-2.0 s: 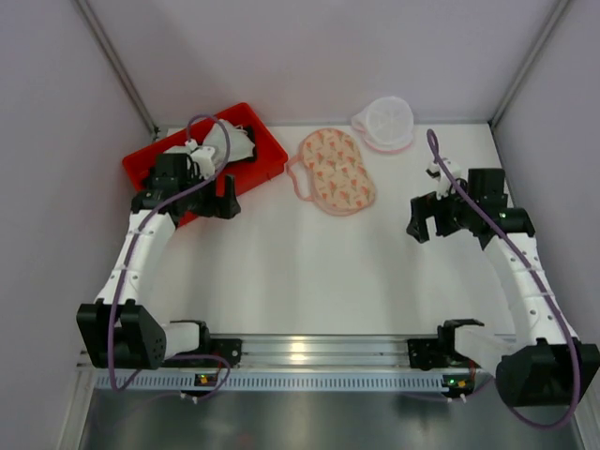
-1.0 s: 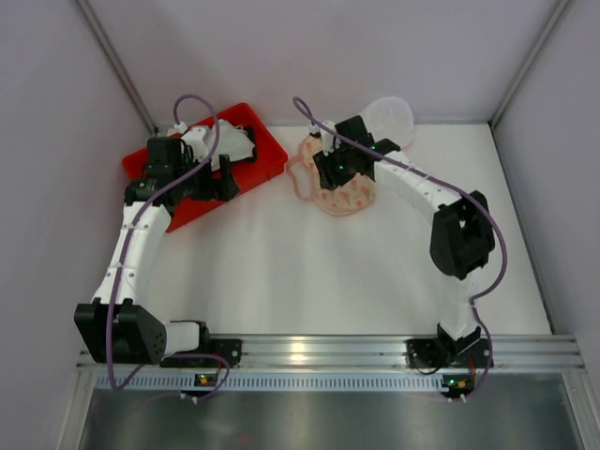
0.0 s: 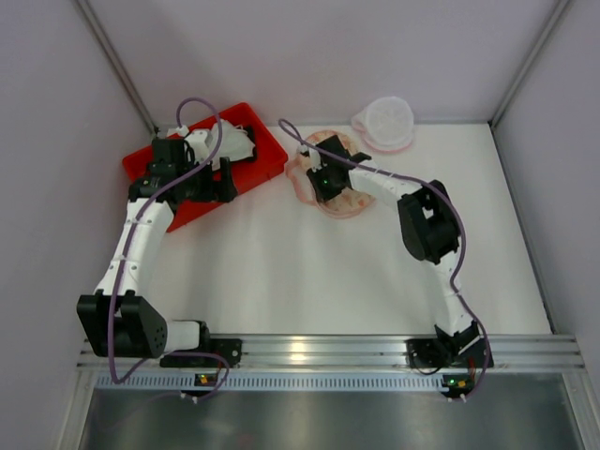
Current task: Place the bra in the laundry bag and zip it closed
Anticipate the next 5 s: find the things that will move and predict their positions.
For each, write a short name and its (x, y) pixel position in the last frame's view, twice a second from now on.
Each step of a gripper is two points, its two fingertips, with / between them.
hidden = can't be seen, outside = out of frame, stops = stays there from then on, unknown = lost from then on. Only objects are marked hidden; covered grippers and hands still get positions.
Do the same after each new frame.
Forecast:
pink patterned laundry bag: (333, 174) (325, 201) (325, 221) (339, 217) (364, 230) (364, 230) (370, 230) (382, 230) stops
robot's left gripper: (206, 192)/(236, 193) (207, 193)/(236, 194) (208, 196)/(238, 196) (216, 197)/(244, 200) (218, 198)/(245, 201) (190, 144)/(220, 145) (180, 164)/(204, 160) (169, 184)/(183, 176) (169, 184)/(179, 176) (169, 178)/(176, 171) (173, 179)/(178, 173)
robot's right gripper: (318, 202)/(320, 200) (320, 234)/(320, 234) (310, 223)/(310, 223) (388, 216)/(389, 216) (425, 225)/(444, 235) (376, 219)/(392, 219) (387, 242)/(403, 236) (389, 224)/(406, 217) (383, 216)/(400, 210) (382, 216)/(398, 211) (382, 220)/(398, 215)

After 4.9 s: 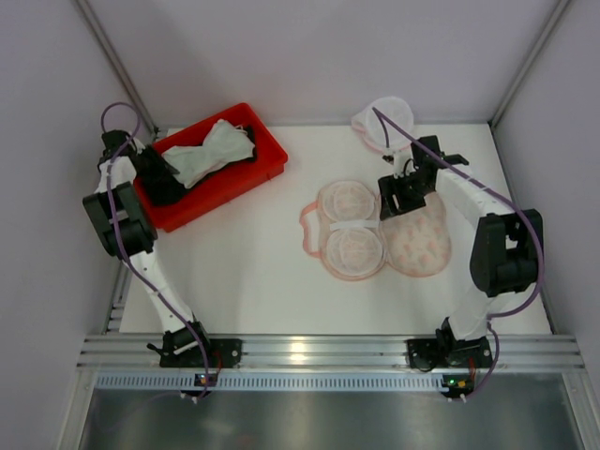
pink patterned laundry bag: (382, 230) (384, 228) (384, 221) (384, 216) (364, 217) (348, 221) stops
pale mint bra: (211, 153) (212, 152) (204, 149) (189, 151) (240, 175) (260, 197) (288, 190) (309, 183) (316, 181) (317, 182) (321, 190)
robot's left gripper: (172, 179)/(178, 172) (177, 172)/(177, 172) (165, 139)/(165, 139) (186, 118)/(186, 118) (223, 140)/(223, 140) (240, 164)/(240, 164) (278, 162)/(278, 162) (298, 145)/(298, 145) (310, 141)/(310, 141) stops
robot's right gripper: (382, 219)/(398, 213) (391, 236)/(405, 232) (393, 217)/(409, 211) (375, 195)/(393, 189) (351, 213)/(365, 207) (332, 234)/(346, 221) (350, 235)/(361, 213) (355, 222)/(368, 205) (346, 197)/(354, 190) (340, 192)/(340, 193) (348, 190)/(348, 190)

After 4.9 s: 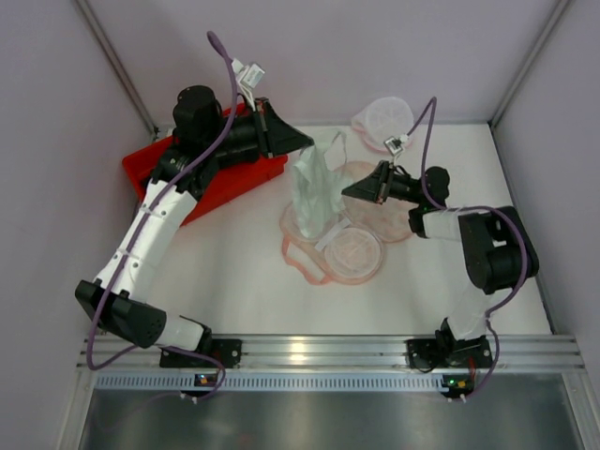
pale mint bra: (317, 187) (333, 199) (336, 219) (335, 238) (335, 240) (333, 239) (332, 239) (332, 239) (332, 239) (331, 236) (330, 234)
robot's left gripper: (312, 139)/(312, 139) (305, 160)/(305, 160) (299, 192)/(299, 192) (297, 205)/(297, 205) (295, 211)/(295, 211) (290, 208)/(292, 209) (281, 192)/(299, 195) (259, 182)/(281, 181) stops
robot's right gripper: (342, 190)/(342, 190) (368, 205)/(368, 205) (380, 230)/(380, 230) (381, 250)/(381, 250) (381, 241)/(382, 241) (376, 244)/(382, 246) (367, 221)/(375, 216) (336, 252)/(344, 243) (341, 248)/(346, 243) (336, 235)/(336, 235) (340, 214)/(340, 214)

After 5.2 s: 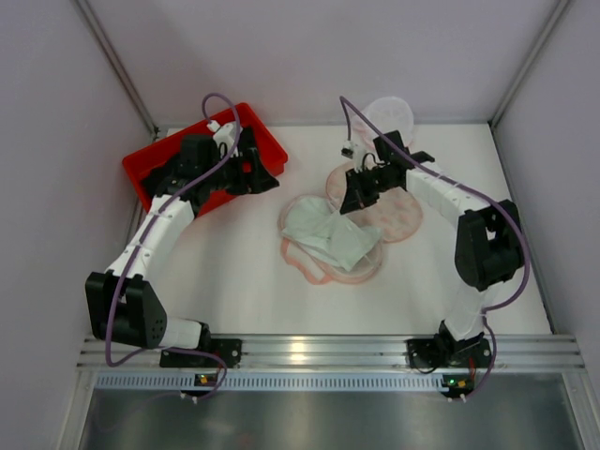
robot's left gripper: (256, 184)/(277, 183) (257, 190)/(275, 189) (273, 208)/(287, 209) (293, 212)/(300, 213) (302, 198)/(302, 198) (301, 205)/(308, 207) (305, 181)/(319, 197) (369, 284)/(359, 299) (378, 281)/(371, 289) (385, 278)/(385, 278) (381, 264)/(377, 271)
robot's right gripper: (341, 212)/(341, 212) (351, 230)/(351, 230) (355, 239)/(355, 239) (353, 239)/(353, 239) (353, 240)/(353, 240) (350, 235)/(359, 232) (394, 205)/(415, 204) (441, 205)/(462, 215) stops

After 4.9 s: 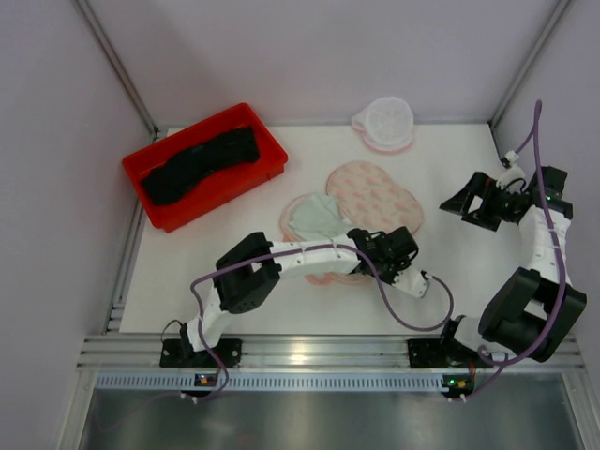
robot's left gripper: (381, 263)/(379, 268) (381, 277)/(375, 286) (374, 280)/(370, 285) (380, 275)/(380, 275) (380, 260)/(375, 270) (381, 273)/(374, 282) (376, 274)/(369, 282) (370, 278)/(370, 278) (382, 268)/(382, 268) (379, 234)/(379, 234) (358, 214)/(358, 214)

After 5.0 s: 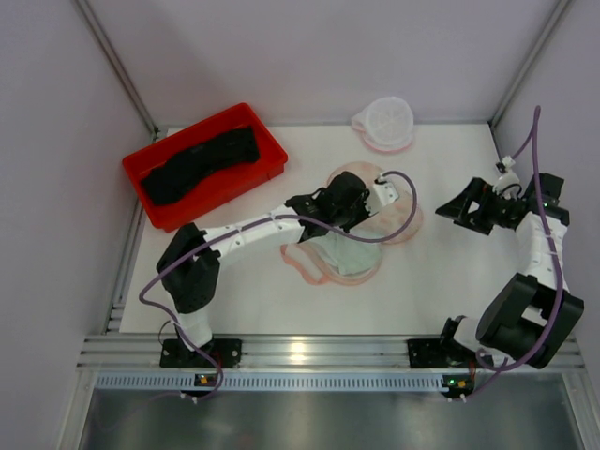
pink patterned laundry bag: (351, 222) (351, 222) (351, 222) (351, 222) (351, 222) (351, 222) (351, 222) (351, 222) (350, 224) (351, 223) (341, 230)
robot's left gripper: (358, 214)/(358, 214) (323, 221)/(323, 221) (313, 228)/(313, 228) (305, 204)/(315, 209) (315, 219)/(322, 222) (316, 207)/(332, 215) (270, 199)/(289, 202) (263, 213)/(282, 216) (260, 213)/(280, 216) (253, 213)/(273, 214) (251, 221)/(270, 220)
robot's right gripper: (437, 211)/(454, 220) (419, 216)/(426, 219) (379, 222)/(382, 222) (363, 220)/(365, 220) (363, 230)/(364, 230) (369, 208)/(378, 207) (410, 189)/(427, 188) (408, 201)/(413, 201) (417, 190)/(417, 190) (374, 214)/(374, 214) (331, 243)/(331, 242)

